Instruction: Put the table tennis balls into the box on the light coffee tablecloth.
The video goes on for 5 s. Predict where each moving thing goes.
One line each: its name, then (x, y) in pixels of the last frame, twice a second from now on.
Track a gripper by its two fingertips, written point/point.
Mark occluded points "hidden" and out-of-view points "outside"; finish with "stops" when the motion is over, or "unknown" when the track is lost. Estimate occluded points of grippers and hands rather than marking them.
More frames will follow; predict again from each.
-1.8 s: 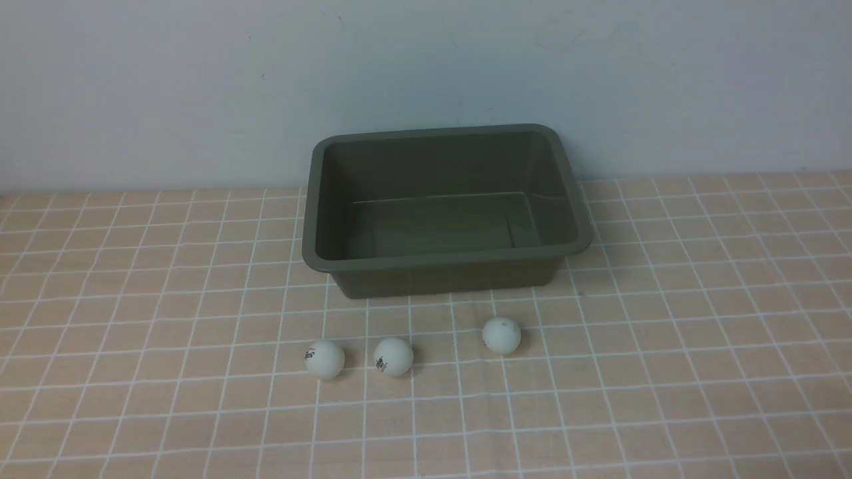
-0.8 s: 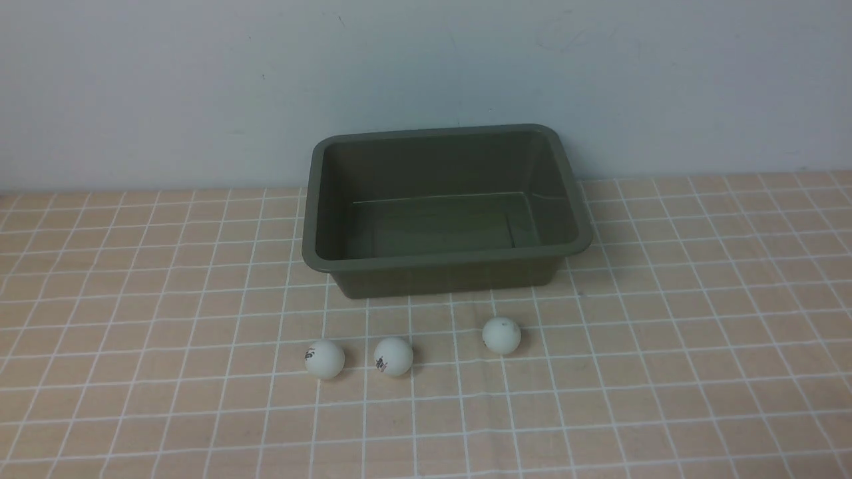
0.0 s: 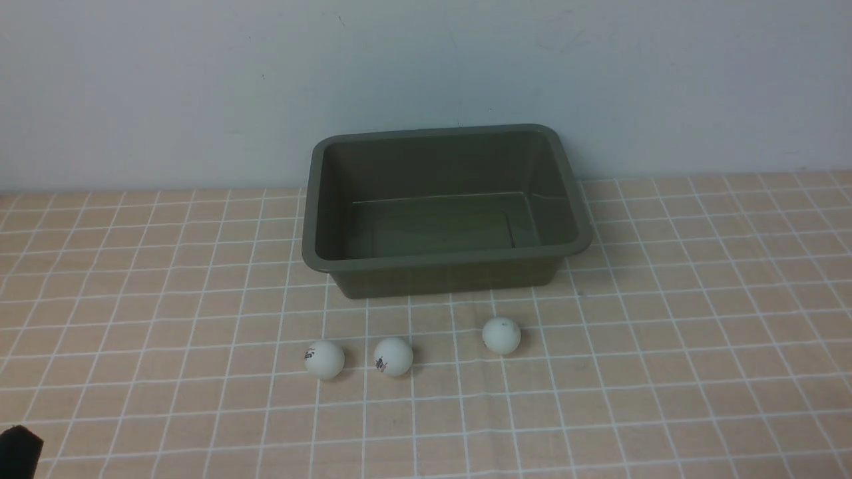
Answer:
robot's left gripper: (26, 442)/(27, 442) (14, 413)/(14, 413) (58, 377)/(58, 377) (113, 371)/(114, 371) (159, 375)/(160, 375) (208, 281)/(236, 297) (247, 269)/(268, 282) (250, 313)/(267, 324) (269, 320)/(300, 334) (303, 329)/(332, 342) (318, 349)/(346, 363)

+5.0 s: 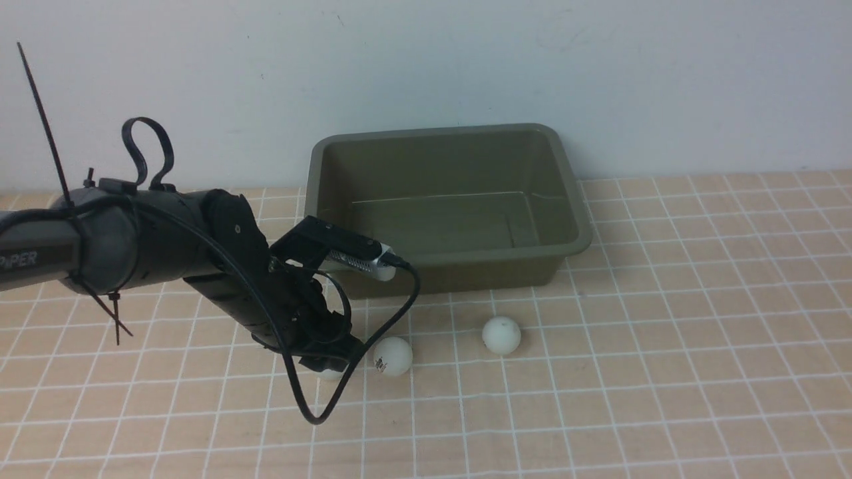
white table tennis ball: (329, 359) hidden (375, 209) (397, 206) (419, 203) (435, 200) (447, 200) (474, 197) hidden hidden (463, 198)
robot's left gripper: (318, 349)/(346, 363) (301, 305)/(330, 321) (362, 190)/(388, 207) (366, 144)/(396, 157) (353, 107)/(354, 107) (331, 362)/(331, 362) (355, 347)/(369, 355) (371, 336)/(419, 353) (379, 350)/(421, 363) (434, 298)/(465, 314) (364, 189)/(394, 199)

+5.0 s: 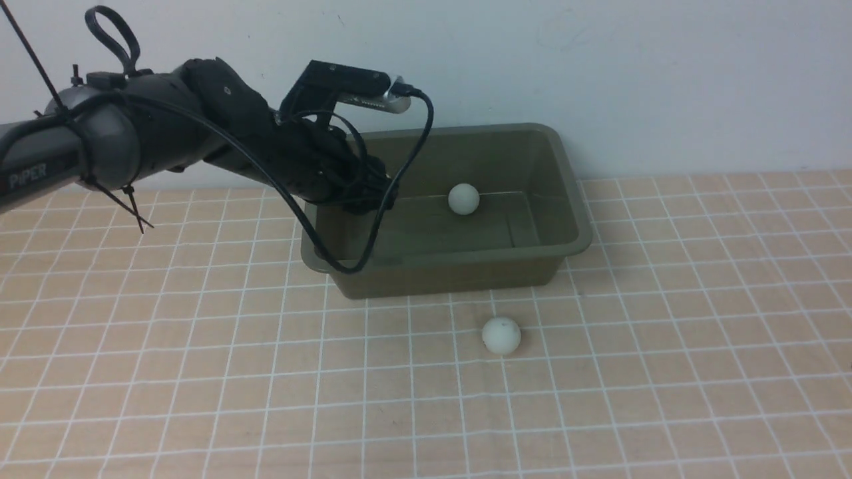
white table tennis ball: hidden (417, 261) (457, 233) (488, 218) (503, 222) (498, 230) (482, 232) (470, 231) stops
white table tennis ball: (502, 335) (502, 335) (502, 335) (502, 335) (502, 335) (502, 335) (502, 335) (503, 321) (507, 286) (510, 251) hidden
robot's left gripper: (364, 189)/(394, 199) (340, 166)/(379, 178) (235, 252)/(246, 255) (236, 249)/(237, 249) (261, 245)/(262, 245) stops
robot's right gripper: outside outside (846, 363)/(846, 363) (723, 288)/(723, 288) (612, 280)/(612, 280) (540, 292)/(544, 291) (505, 310)/(542, 301) (490, 326)/(525, 312) (484, 333)/(517, 319) (503, 278)/(530, 259) (496, 207)/(521, 189)

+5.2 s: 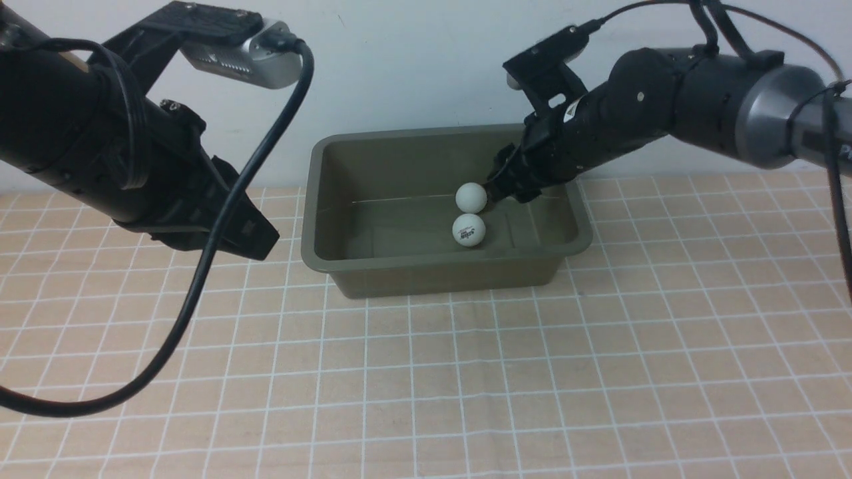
white table tennis ball: (469, 230) (466, 226) (458, 221) stops
white table tennis ball: hidden (495, 238) (491, 224) (486, 217) (487, 221) stops
robot's left gripper: (264, 244)/(265, 244) (265, 244)/(266, 244) (267, 233)/(268, 233) (286, 224)/(287, 225) (298, 220)/(299, 221) (298, 220)/(299, 221) (300, 220)/(301, 220) (303, 225)/(304, 226) (303, 228)/(304, 228) (305, 227)/(305, 228) (311, 226)/(312, 227)
robot's right gripper: (498, 184)/(524, 167) (491, 143)/(530, 124) outside outside outside outside (836, 360)/(836, 360) (797, 423)/(797, 423) (794, 469)/(794, 469) (792, 475)/(792, 475) outside

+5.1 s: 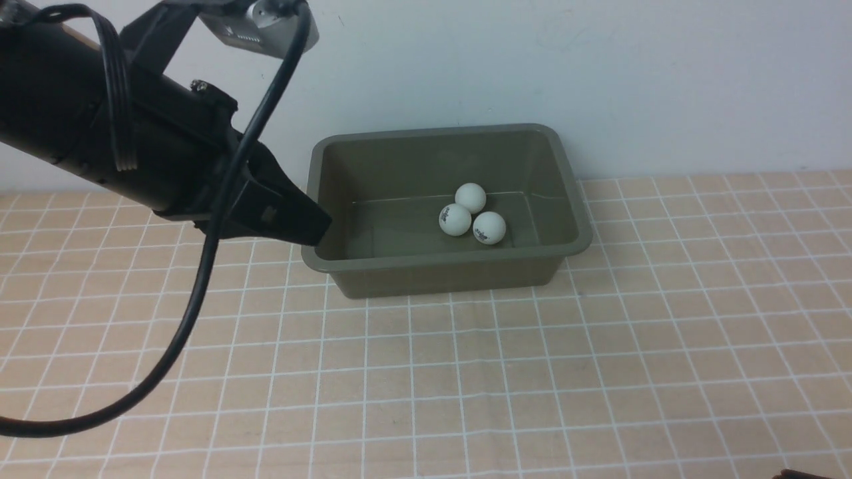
robot's left gripper: (318, 229)/(319, 229) (346, 201)/(347, 202) (339, 165)/(339, 166) (139, 162)/(140, 162) (45, 312)/(47, 313) (63, 392)/(64, 393) outside outside outside stops

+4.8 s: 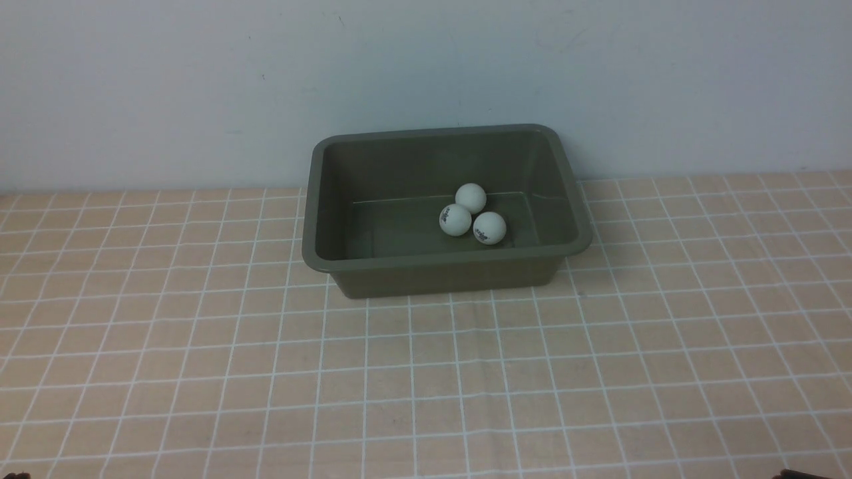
robot's right gripper: outside outside outside (821, 469)/(821, 469) outside outside stops

